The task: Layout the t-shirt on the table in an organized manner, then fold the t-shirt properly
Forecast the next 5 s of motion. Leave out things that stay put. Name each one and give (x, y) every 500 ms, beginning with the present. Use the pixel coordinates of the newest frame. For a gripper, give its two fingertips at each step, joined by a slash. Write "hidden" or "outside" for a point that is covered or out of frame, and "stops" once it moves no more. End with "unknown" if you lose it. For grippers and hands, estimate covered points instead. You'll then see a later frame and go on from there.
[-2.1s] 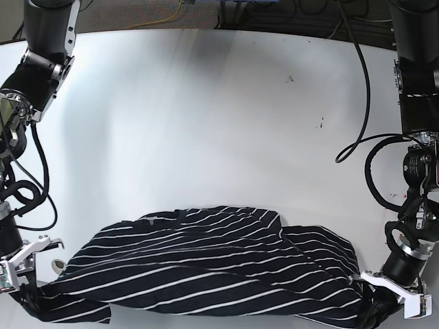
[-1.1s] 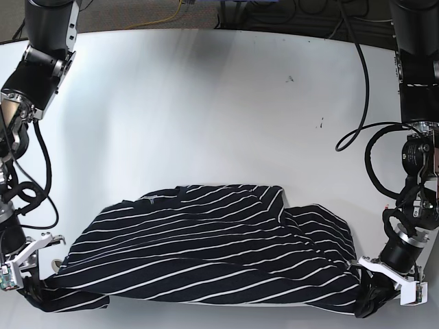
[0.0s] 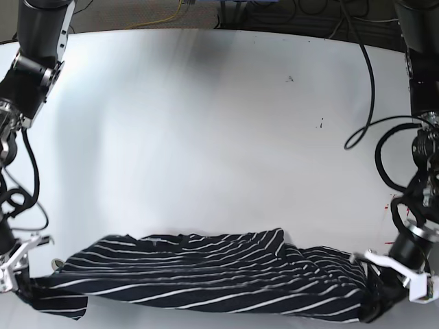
navy striped t-shirt: (213, 276) (215, 207) (231, 172) (234, 164) (237, 155) stops
robot's left gripper: (369, 321)/(367, 321) (364, 219)/(362, 219) (377, 155)/(375, 155) (365, 128)/(363, 127) (378, 132)/(367, 129) (397, 150)/(375, 146) (407, 187)/(385, 183) (380, 207)/(357, 202) (336, 205)/(313, 196) (287, 224)/(259, 207) (265, 240)/(233, 217)
robot's right gripper: (28, 295)/(26, 295) (66, 203)/(64, 203) (85, 155)/(83, 156) (104, 120)/(81, 127) (77, 107)/(52, 112) (73, 129)/(48, 134) (80, 151)/(57, 153) (88, 156)/(67, 155) (94, 147)/(74, 146) (101, 147)/(80, 148) (102, 149)/(81, 149)

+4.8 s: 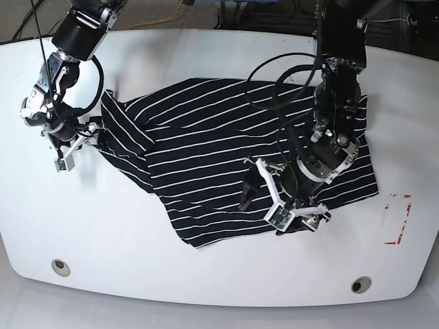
robot's left gripper: (275, 233)/(243, 211) (236, 232)/(210, 205) (190, 245)/(170, 215) (207, 250)/(182, 228) (193, 234)/(166, 213) (268, 226)/(236, 210) (369, 220)/(335, 217) (396, 191)/(367, 193) (392, 186)/(365, 191) (385, 179)/(360, 184) (378, 184)/(352, 189)

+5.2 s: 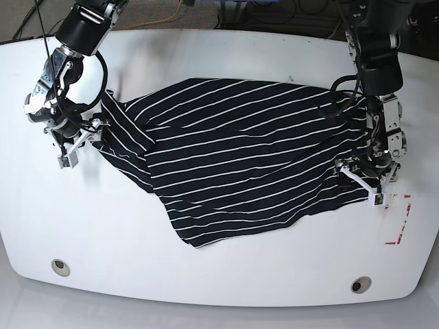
navy striped t-shirt: (237, 154) (237, 154) (237, 154) (237, 154) (237, 154) (237, 154) (237, 154) (237, 154) (239, 160) (240, 189) (229, 224)
robot's left gripper: (367, 188)/(341, 190) (355, 192)/(334, 193) (344, 193)/(343, 193) (344, 193)/(343, 194) (345, 196)/(344, 196) (346, 196)/(344, 196) (346, 196)/(344, 196) (346, 196)/(345, 197) (352, 219)/(351, 219) (364, 258)/(363, 258) (379, 303)/(377, 303)
robot's right gripper: (105, 144)/(84, 145) (105, 144)/(84, 145) (103, 148)/(83, 149) (104, 179)/(84, 178) (111, 163)/(92, 161) (109, 155)/(91, 153) (115, 155)/(97, 153) (122, 155)/(115, 155) (113, 154)/(112, 154) (79, 194)/(77, 194) (56, 226)/(54, 227)

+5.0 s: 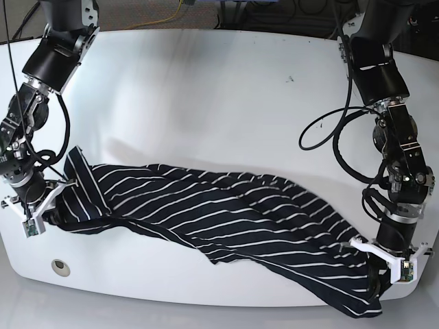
navy striped t-shirt: (230, 223) (219, 244) (219, 238) (218, 206) (218, 175) (219, 161) (219, 156) stops
robot's left gripper: (377, 300)/(375, 300) outside outside (404, 259)/(403, 259) (413, 181)/(411, 181) (405, 150)/(404, 150) (402, 142)/(390, 142) (407, 146)/(384, 146) (419, 176)/(395, 177) (394, 206)/(369, 205) (337, 221)/(310, 213)
robot's right gripper: (57, 224)/(55, 224) (34, 246)/(32, 247) (33, 231)/(31, 231) (52, 183)/(51, 184) (71, 145)/(69, 146) (77, 120)/(76, 120) (84, 114)/(72, 118) (87, 124)/(62, 132) (88, 148)/(62, 156) (103, 181)/(76, 187) (103, 179)/(76, 185)

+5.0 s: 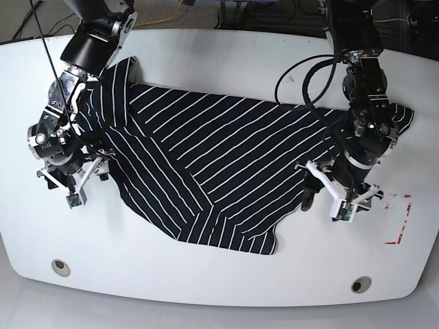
robot's left gripper: (333, 221)/(306, 213) (270, 233)/(244, 220) (203, 231)/(182, 212) (224, 237)/(203, 223) (259, 232)/(235, 228) (276, 234)/(253, 237) (298, 228)/(276, 233) (334, 224)/(312, 228) (306, 209)/(285, 203) (313, 208)/(293, 199) (321, 209)/(302, 198)
robot's right gripper: (103, 179)/(76, 185) (103, 172)/(76, 178) (104, 163)/(77, 169) (103, 156)/(77, 163) stops

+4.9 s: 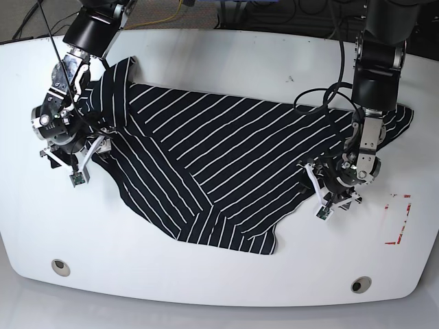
navy striped t-shirt: (219, 154) (219, 154) (218, 154) (217, 155) (217, 155) (217, 155) (218, 155) (219, 156) (223, 161) (223, 165) (211, 168)
robot's left gripper: (319, 206)/(300, 195) (323, 203)/(305, 193) (314, 202)/(296, 192) (308, 203)/(290, 192) (302, 215)/(284, 202) (304, 204)/(286, 192) (303, 200)/(285, 189) (295, 195)/(292, 193) (295, 196)/(294, 194) (297, 215)/(295, 213) (280, 206)/(278, 204)
robot's right gripper: (105, 157)/(78, 163) (105, 157)/(79, 163) (106, 153)/(80, 160) (106, 151)/(80, 158) (107, 151)/(80, 158) (107, 151)/(80, 158) (110, 151)/(83, 157) (105, 151)/(79, 156) (103, 148)/(77, 154) stops

